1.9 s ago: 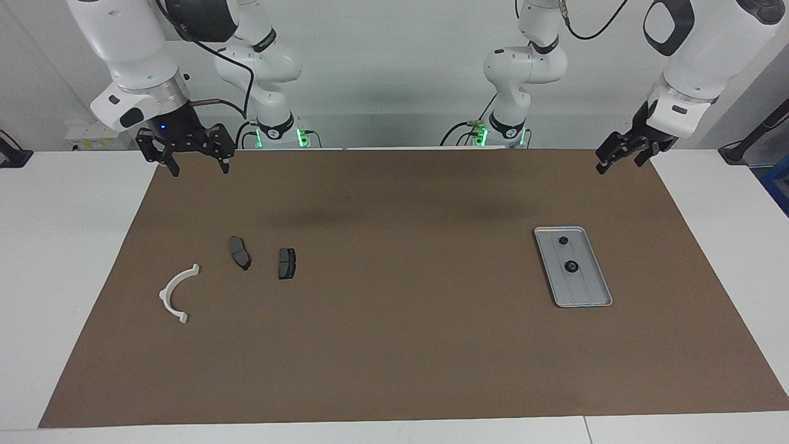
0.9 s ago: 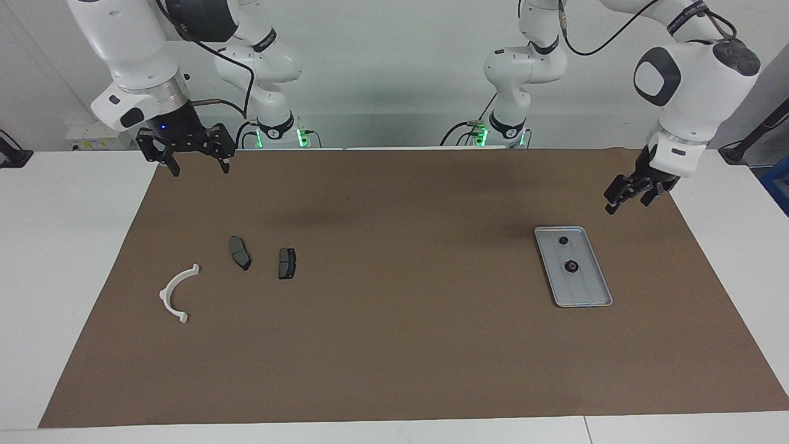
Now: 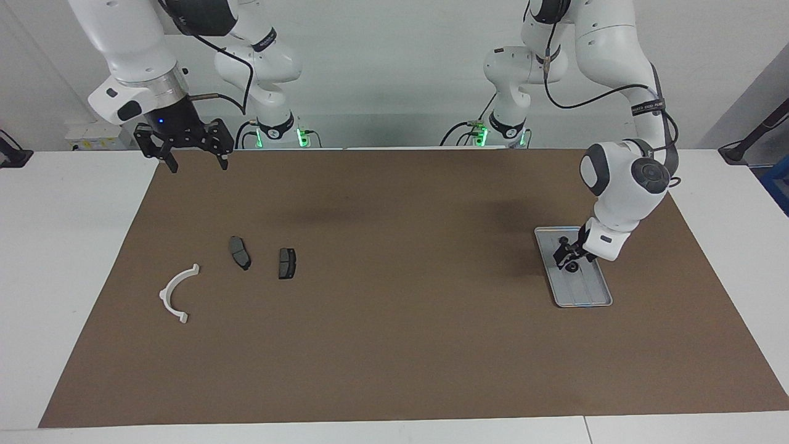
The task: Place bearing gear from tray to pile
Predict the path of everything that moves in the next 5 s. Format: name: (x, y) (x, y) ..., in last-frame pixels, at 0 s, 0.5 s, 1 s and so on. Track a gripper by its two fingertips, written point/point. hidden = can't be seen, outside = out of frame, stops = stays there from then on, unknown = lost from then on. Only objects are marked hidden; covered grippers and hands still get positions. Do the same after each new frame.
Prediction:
larger black bearing gear: (571, 265) (571, 265) (571, 265) (571, 265) (570, 267) (490, 258) (427, 257) stops
robot's left gripper: (563, 267)/(590, 260) (563, 267)/(585, 261) (559, 267)/(580, 262) (563, 267)/(575, 264) (565, 268)/(575, 265) (469, 259)/(479, 254) (416, 260)/(425, 254) (421, 264)/(430, 258) (430, 261)/(454, 244) (520, 238)/(549, 229) (559, 239)/(583, 235)
robot's right gripper: (177, 169)/(223, 167) (178, 169)/(224, 166) (179, 168)/(226, 166) (179, 167)/(225, 165) (184, 167)/(230, 164) (186, 167)/(232, 163) (186, 167)/(233, 163) (187, 167)/(233, 163) (189, 167)/(235, 163) (265, 173)/(306, 177) (356, 212)/(390, 222)

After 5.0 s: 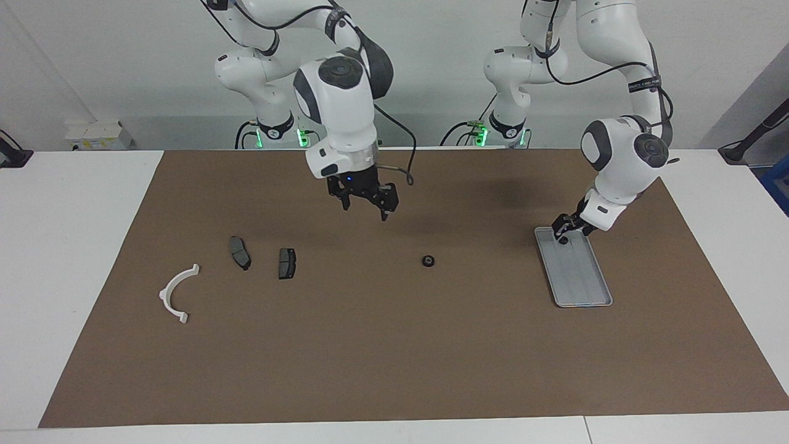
larger black bearing gear: (428, 260) (428, 260) (428, 260) (428, 260) (428, 260) (428, 260) (428, 260) (416, 261) (335, 263) (262, 285) (232, 314)
smaller black bearing gear: (563, 239) (563, 239) (563, 239) (562, 239) (558, 240) (554, 239) (551, 237) (536, 239) (472, 249) (435, 257) (427, 260)
robot's left gripper: (558, 238)/(584, 234) (554, 240)/(575, 237) (553, 241)/(571, 238) (554, 241)/(568, 239) (557, 242)/(564, 240) (547, 240)/(555, 237) (545, 239)/(552, 236) (540, 240)/(547, 237) (487, 249)/(493, 245) (420, 262)/(426, 258) (422, 264)/(429, 260)
robot's right gripper: (350, 209)/(385, 219) (409, 241)/(440, 254) (414, 255)/(445, 267) (412, 257)/(442, 269) (416, 256)/(446, 269) (416, 260)/(443, 271) (426, 263)/(438, 268) (419, 263)/(431, 268) (348, 260)/(363, 262) (240, 289)/(256, 288) (226, 323)/(241, 321)

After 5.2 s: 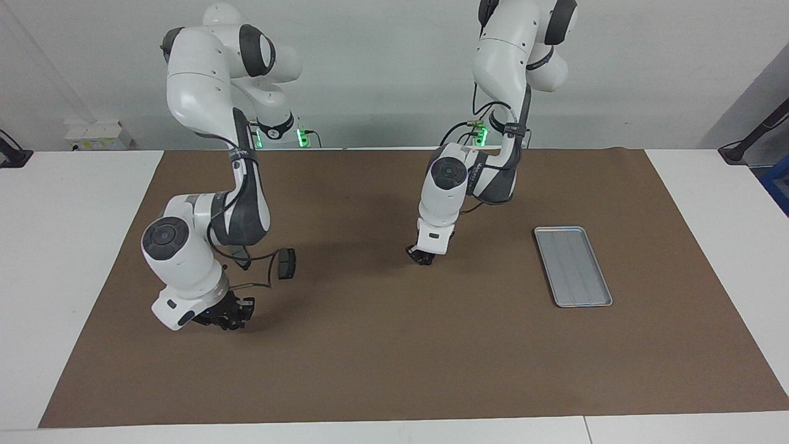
smaller black bearing gear: (428, 260) (428, 260) (428, 260) (428, 260) (428, 260) (428, 260) (428, 260) (428, 260) (428, 260) (394, 271) (311, 296)
robot's left gripper: (420, 263)/(433, 256) (503, 238)/(530, 221) (581, 180)/(610, 168) (591, 188)/(622, 177) (598, 189)/(630, 180) (595, 186)/(629, 178) (595, 183)/(630, 175) stops
robot's right gripper: (227, 328)/(242, 326) (222, 335)/(237, 333) (230, 328)/(263, 323) (332, 266)/(368, 274) (405, 246)/(438, 259) (416, 254)/(447, 267) (413, 257)/(443, 271) (416, 261)/(440, 271) (424, 263)/(432, 267) (414, 260)/(422, 263) (308, 293)/(318, 295)

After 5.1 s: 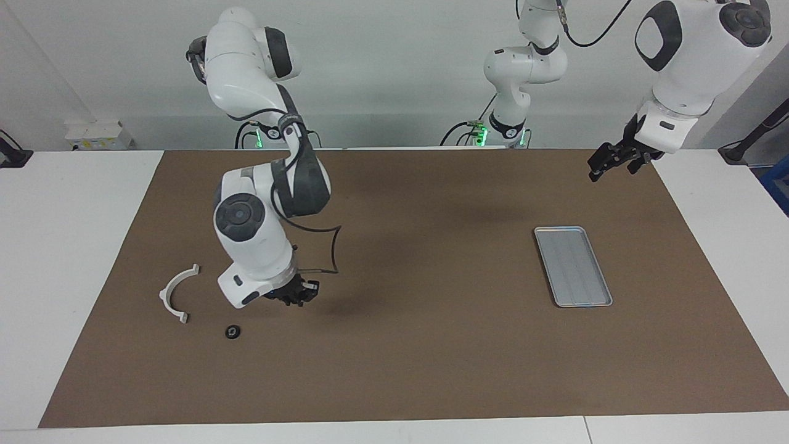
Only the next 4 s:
smaller black bearing gear: (295, 301) (277, 322) (272, 327) stops
robot's right gripper: (291, 301)/(301, 302) (269, 329)/(278, 328) (266, 330)/(278, 329) (250, 328)/(287, 325) (225, 326)/(265, 325) (207, 305)/(249, 301) (183, 215)/(230, 212) (186, 150)/(231, 146) (184, 152)/(227, 150)

